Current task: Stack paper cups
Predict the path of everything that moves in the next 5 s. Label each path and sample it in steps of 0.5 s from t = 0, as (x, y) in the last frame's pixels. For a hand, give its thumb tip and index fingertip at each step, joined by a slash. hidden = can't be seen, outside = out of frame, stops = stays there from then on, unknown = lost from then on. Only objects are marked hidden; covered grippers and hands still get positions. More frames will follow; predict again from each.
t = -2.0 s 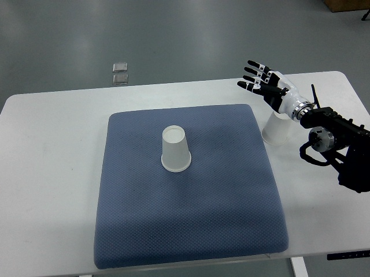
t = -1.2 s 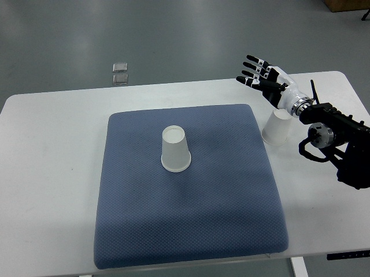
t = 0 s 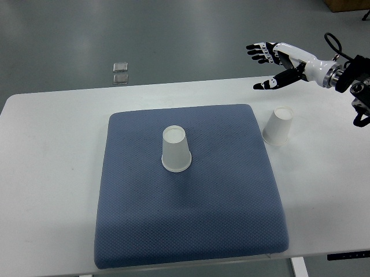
white paper cup: (277, 126) (277, 126) (277, 126) (277, 126) (277, 126) (277, 126) (278, 126) (278, 125) (271, 86) (237, 65) (206, 78)
black and white robot hand: (254, 87)/(247, 47) (272, 115)/(249, 82) (284, 123)/(258, 94) (292, 128)/(264, 103) (289, 126)/(264, 106) (285, 128)/(262, 109) (286, 127)/(266, 111) (284, 125)/(269, 112) (278, 86)/(264, 71) (246, 64)/(230, 47) (218, 77)/(197, 61)

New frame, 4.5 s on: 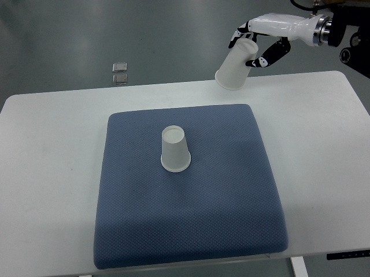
white paper cup: (236, 65) (206, 79) (176, 92) (171, 103) (173, 112) (175, 121) (174, 123) (173, 124) (175, 146) stops
black and white robot hand: (246, 64)/(230, 47) (217, 77)/(197, 61) (189, 90)/(164, 76) (184, 100)/(159, 88) (186, 109)/(160, 100) (187, 118)/(162, 110) (186, 121)/(161, 113) (184, 122)/(160, 113) (191, 127)/(150, 107) (201, 114)/(168, 83) (215, 86)/(204, 47)

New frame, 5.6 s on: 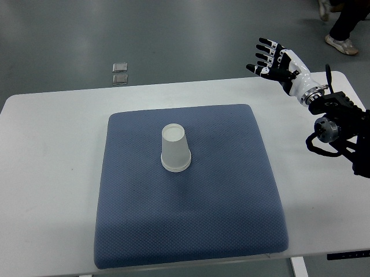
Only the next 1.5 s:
black and white robot hand: (247, 66)/(260, 40) (247, 78)/(258, 57) (256, 77)/(267, 60) (261, 75)/(274, 60)

